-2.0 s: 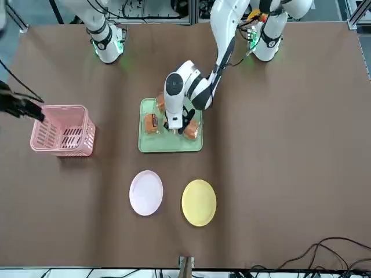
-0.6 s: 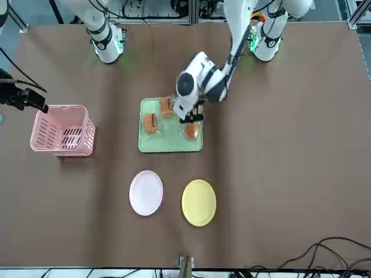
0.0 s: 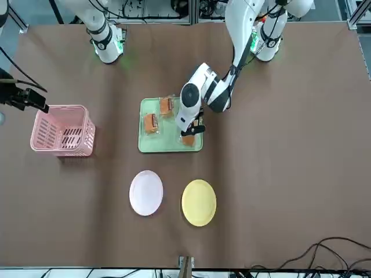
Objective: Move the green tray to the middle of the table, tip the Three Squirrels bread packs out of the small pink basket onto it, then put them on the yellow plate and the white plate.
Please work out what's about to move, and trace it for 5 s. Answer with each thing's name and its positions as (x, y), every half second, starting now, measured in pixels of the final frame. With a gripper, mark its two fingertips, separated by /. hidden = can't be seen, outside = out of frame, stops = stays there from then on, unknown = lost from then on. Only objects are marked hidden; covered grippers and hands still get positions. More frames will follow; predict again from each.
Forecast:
right gripper: (188, 130)/(200, 120) (187, 134)/(199, 123) (185, 127)/(197, 117) (185, 127)/(197, 117) (181, 124)/(194, 114) (170, 119)/(185, 112) (159, 115)/(177, 110) (151, 112)/(172, 109) (149, 112)/(171, 110) (148, 112)/(168, 111) (146, 110)/(164, 112)

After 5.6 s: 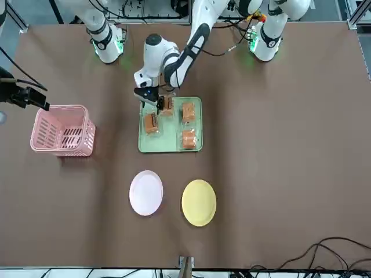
wrapped orange bread pack: (151, 123) (151, 123) (152, 125) (153, 130) (154, 134) (155, 138) stops
right gripper: (143, 108)/(159, 114) (145, 112)/(161, 118) (147, 116)/(163, 122) (149, 120)/(165, 126) (149, 124)/(166, 129) (149, 128)/(166, 131) (146, 130)/(163, 135) (143, 131)/(159, 138) (147, 129)/(164, 134) (156, 118)/(171, 122) (160, 112)/(173, 116)

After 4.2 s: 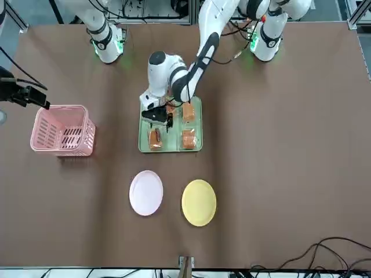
wrapped orange bread pack: (169, 111) (169, 111) (169, 111) (168, 112) (166, 113) (162, 113) (162, 113) (162, 113) (163, 114) (162, 115) (161, 117)
right gripper: (151, 127)/(168, 131) (159, 111)/(172, 116) (161, 112)/(174, 115) (161, 113)/(173, 116) (161, 114)/(171, 118) (154, 118)/(166, 122) (157, 117)/(171, 118) (163, 114)/(179, 111) (167, 113)/(184, 108) (168, 115)/(183, 111) (166, 118)/(181, 116)

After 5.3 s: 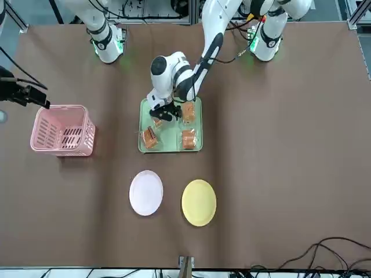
wrapped orange bread pack: (159, 120) (160, 121) (164, 125) (166, 128) (162, 122) (157, 113) stops
left gripper: (48, 109)/(50, 103) (48, 108)/(49, 103) (48, 108)/(49, 103) (48, 108)/(49, 103) (48, 108)/(49, 103) (48, 108)/(49, 103) (48, 108)/(49, 103) (48, 108)/(49, 103) (48, 108)/(49, 103) (50, 109)/(52, 103) (63, 118)/(76, 115)
right gripper: (165, 120)/(179, 119) (165, 121)/(179, 121) (170, 127)/(184, 125) (172, 129)/(187, 126) (167, 121)/(183, 118) (161, 110)/(177, 109) (152, 108)/(170, 110) (151, 108)/(170, 109) (187, 132)/(207, 132) (226, 154)/(256, 155) (264, 156)/(298, 154)

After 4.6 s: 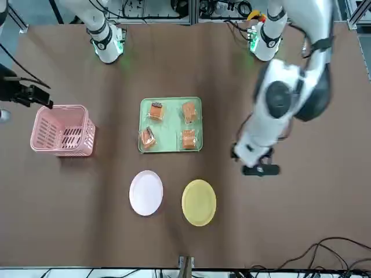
left gripper: (51, 109)/(53, 103) (66, 120)/(82, 118) (98, 124)/(114, 120) (134, 126)/(147, 120) (144, 124)/(157, 119) (148, 121)/(161, 116) (151, 119)/(163, 114) (152, 118)/(164, 113) (152, 117)/(163, 112) (152, 117)/(162, 112) (150, 120)/(159, 115)
right gripper: (234, 159)/(268, 159) (271, 155)/(306, 153) (268, 146)/(297, 145) (254, 137)/(277, 136) (223, 139)/(245, 138) (189, 145)/(210, 143) (182, 143)/(202, 141) (179, 142)/(198, 139) (181, 141)/(197, 139) (181, 141)/(195, 139) (186, 145)/(199, 144)

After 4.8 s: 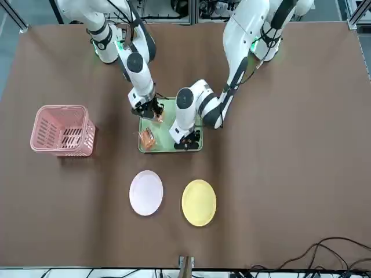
wrapped orange bread pack: (156, 114) (152, 119) (149, 125) (148, 145) (147, 166) (147, 187) (147, 188) stops
wrapped orange bread pack: hidden hidden hidden hidden hidden (206, 201) (203, 200) (200, 199) stops
left gripper: (152, 118)/(161, 113) (147, 123)/(157, 118) (143, 129)/(152, 123) (143, 150)/(152, 144) (143, 172)/(151, 165) (143, 194)/(151, 185) (144, 197)/(153, 187) (144, 199)/(155, 189) (145, 180)/(155, 170) (145, 156)/(155, 146) (145, 142)/(156, 133)
right gripper: (181, 141)/(195, 139) (192, 152)/(206, 151) (203, 164)/(217, 164) (202, 176)/(216, 177) (201, 189)/(215, 190) (199, 201)/(213, 203) (195, 201)/(211, 204) (191, 201)/(209, 204) (189, 177)/(208, 178) (188, 147)/(207, 145) (183, 124)/(202, 120)

